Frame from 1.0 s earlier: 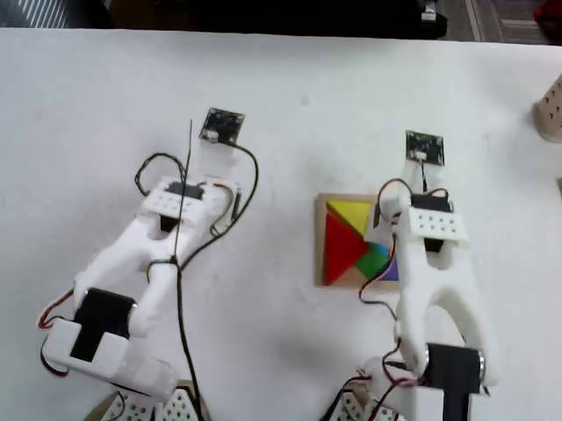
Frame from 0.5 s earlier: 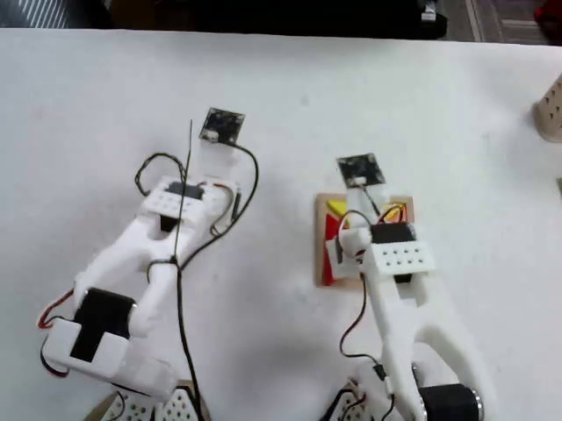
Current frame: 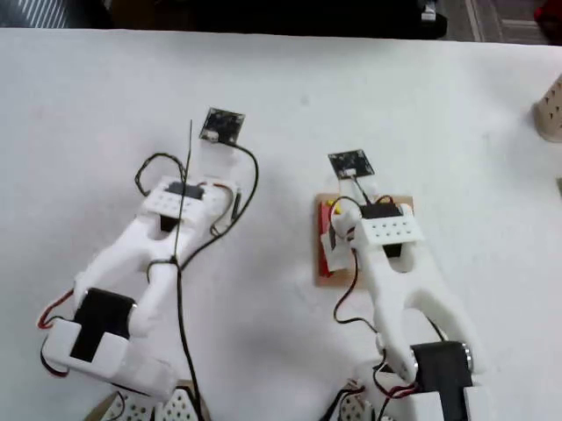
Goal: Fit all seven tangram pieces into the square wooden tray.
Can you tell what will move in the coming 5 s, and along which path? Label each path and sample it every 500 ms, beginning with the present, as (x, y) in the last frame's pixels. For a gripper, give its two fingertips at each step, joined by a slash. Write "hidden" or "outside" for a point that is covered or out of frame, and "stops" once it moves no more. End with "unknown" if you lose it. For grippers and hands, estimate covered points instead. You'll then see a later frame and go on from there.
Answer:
left gripper: (209, 201)/(198, 197) (209, 201)/(198, 197) (209, 201)/(198, 197) (209, 201)/(198, 197) (209, 201)/(198, 197) (208, 202)/(198, 199) (199, 215)/(188, 212) (177, 244)/(167, 242) (156, 273)/(145, 271) (149, 288)/(139, 286) (150, 290)/(140, 289)
right gripper: (363, 243)/(352, 246) (373, 234)/(362, 236) (359, 225)/(349, 227) (367, 227)/(357, 228) (365, 225)/(355, 226) (379, 229)/(368, 230) (392, 241)/(382, 242) (389, 260)/(379, 261) (387, 278)/(376, 280) (383, 292)/(372, 293) (380, 296)/(370, 297)

